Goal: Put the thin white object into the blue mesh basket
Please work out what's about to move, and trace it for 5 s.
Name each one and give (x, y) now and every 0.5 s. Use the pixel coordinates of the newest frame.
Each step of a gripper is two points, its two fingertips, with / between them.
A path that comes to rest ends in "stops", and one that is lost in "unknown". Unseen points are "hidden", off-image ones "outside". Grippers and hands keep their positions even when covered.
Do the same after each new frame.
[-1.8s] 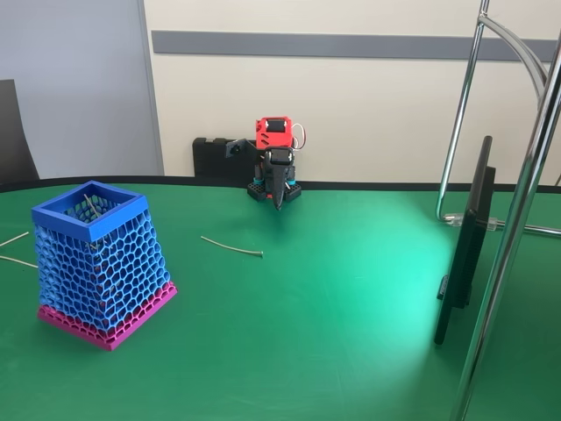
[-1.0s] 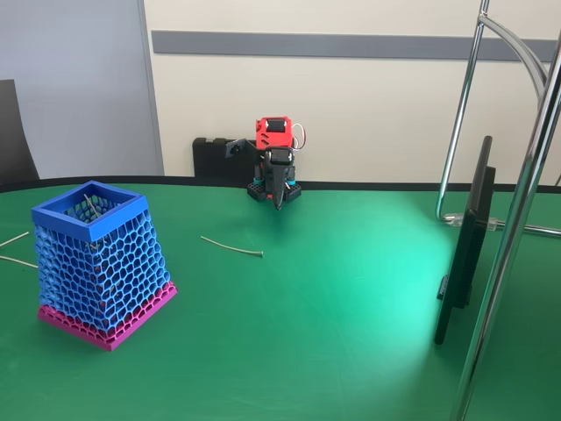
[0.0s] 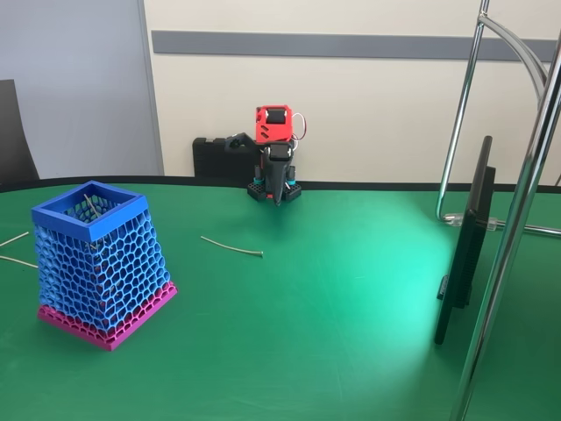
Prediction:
gripper: (278, 208)/(278, 208) (252, 212)/(252, 212) (228, 221)/(227, 221) (244, 242)/(239, 248) (255, 246)/(251, 254) (255, 250)/(252, 257) (261, 253)/(258, 260) stops

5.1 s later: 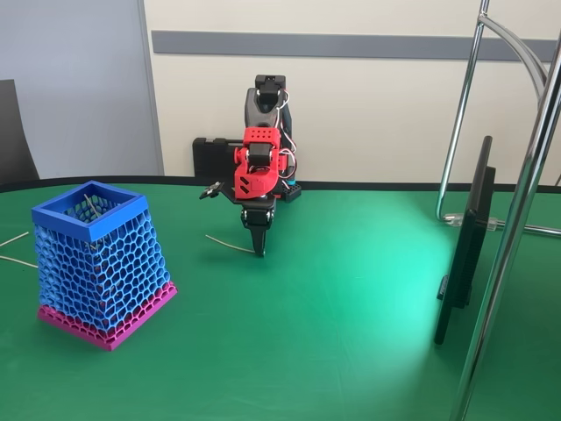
thin white tube with flanged end: (235, 246) (232, 248) (227, 235) (199, 175) (158, 138) (138, 156) (117, 163) (113, 192) (110, 208) stops
gripper: (261, 255)/(260, 257) (261, 255)/(261, 256) (256, 241)/(256, 242) (234, 184)/(233, 182) (193, 147)/(192, 144) (158, 155)/(157, 152) (137, 159)/(134, 155) (145, 192)/(134, 182) (155, 157)/(103, 111) (210, 131)/(166, 79) (268, 151)/(258, 106)

